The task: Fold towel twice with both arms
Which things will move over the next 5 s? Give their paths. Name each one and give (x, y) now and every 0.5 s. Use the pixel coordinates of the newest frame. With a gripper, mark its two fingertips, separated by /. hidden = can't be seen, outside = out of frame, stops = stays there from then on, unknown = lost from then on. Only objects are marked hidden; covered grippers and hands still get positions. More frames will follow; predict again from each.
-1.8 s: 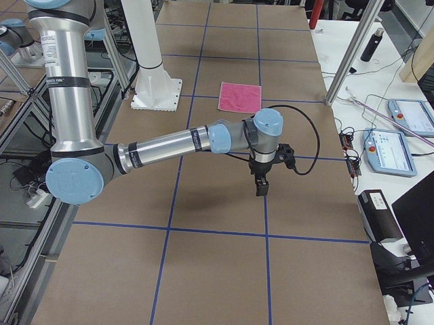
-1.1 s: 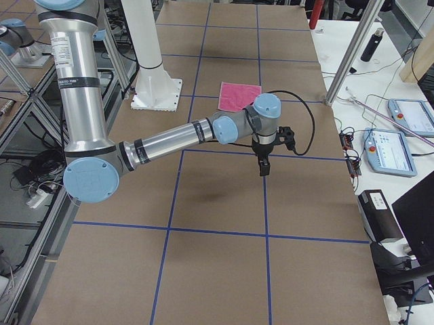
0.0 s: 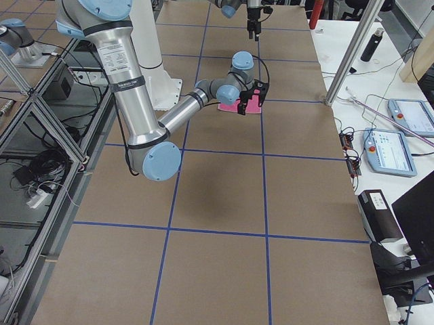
robot's left gripper: (250, 40)/(256, 42) (243, 60)/(251, 61) (232, 74)/(239, 75) (228, 77)/(234, 79) (224, 80)/(230, 82) (224, 82)/(229, 84) stops
robot's right gripper: (250, 99)/(243, 113) (243, 92)/(234, 105) (238, 90)/(227, 102) (231, 90)/(220, 101) stops

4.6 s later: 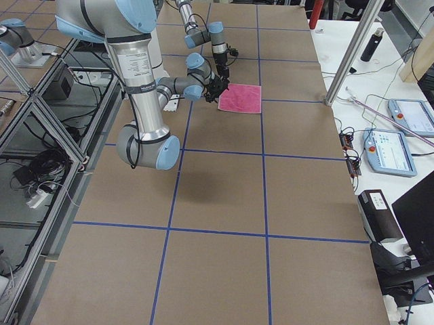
robot's right gripper: (228, 91)/(217, 102) (228, 91)/(217, 102) (228, 91)/(217, 102) (227, 92)/(217, 103) (223, 100)/(213, 111) (222, 103)/(213, 112) (220, 105)/(217, 108) (220, 105)/(216, 109) (221, 106)/(216, 111) (220, 107)/(218, 109) (221, 107)/(221, 107)

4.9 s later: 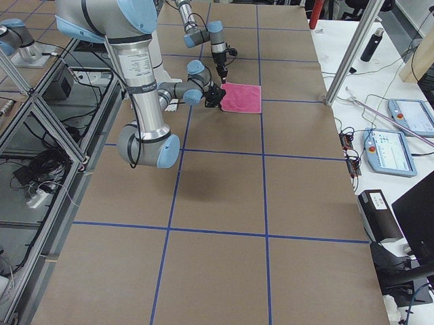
robot's left gripper: (224, 84)/(224, 84) (221, 80)/(221, 80) (219, 77)/(219, 77) (227, 80)/(227, 80) (234, 78)/(234, 78) (239, 78)/(239, 78) (241, 79)/(241, 79) (242, 80)/(242, 80) (244, 82)/(244, 82) (246, 80)/(247, 80) (248, 74)/(254, 76)
robot's right gripper: (220, 107)/(220, 107) (220, 101)/(220, 101) (217, 100)/(217, 100) (228, 101)/(228, 101) (236, 104)/(236, 104) (242, 105)/(242, 105) (244, 105)/(244, 105) (245, 105)/(245, 105) (245, 106)/(245, 106) (251, 103)/(248, 107) (261, 97)/(252, 109)

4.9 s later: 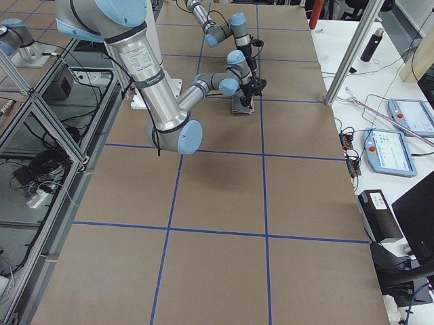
robot's left gripper: (248, 75)/(254, 76) (243, 75)/(250, 77) (239, 79)/(246, 81) (236, 81)/(243, 83) (233, 84)/(239, 86) stops
robot's right gripper: (260, 97)/(251, 108) (268, 103)/(261, 115) (278, 116)/(278, 130) (281, 123)/(283, 137) stops

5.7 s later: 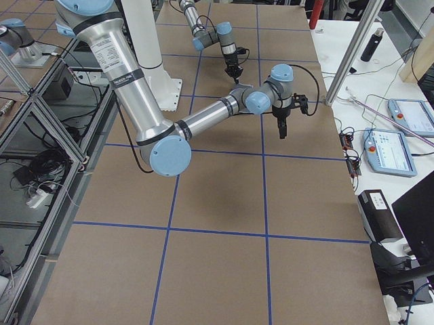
pink and grey towel: (243, 98) (242, 93) (242, 89) (242, 87) (242, 89) stops
robot's left gripper: (238, 84)/(238, 84) (245, 77)/(245, 77) (243, 67)/(243, 67) (243, 71)/(244, 71) (245, 79)/(245, 79) (239, 85)/(239, 85) (237, 87)/(239, 88) (236, 84)/(241, 86) (237, 63)/(238, 69) (243, 33)/(241, 41) (246, 5)/(242, 12)
robot's right gripper: (280, 124)/(282, 138) (279, 125)/(281, 139) (279, 125)/(282, 139) (279, 124)/(282, 139) (279, 124)/(282, 139) (279, 124)/(282, 139) (279, 125)/(282, 139) (279, 127)/(281, 141) (285, 147)/(290, 163) (276, 184)/(283, 204) (259, 208)/(263, 232)

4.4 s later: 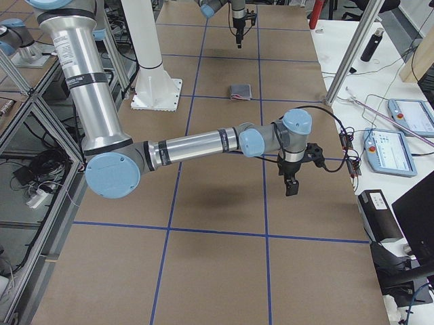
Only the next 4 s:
robot's left gripper: (241, 41)/(239, 49) (246, 12)/(243, 19) outside outside stops
robot's right gripper: (282, 175)/(288, 194) (261, 204)/(265, 228) (260, 209)/(264, 232) (261, 205)/(264, 228) (261, 204)/(264, 227) (261, 204)/(264, 227) (261, 204)/(264, 227) (261, 203)/(264, 226) (263, 201)/(265, 223)

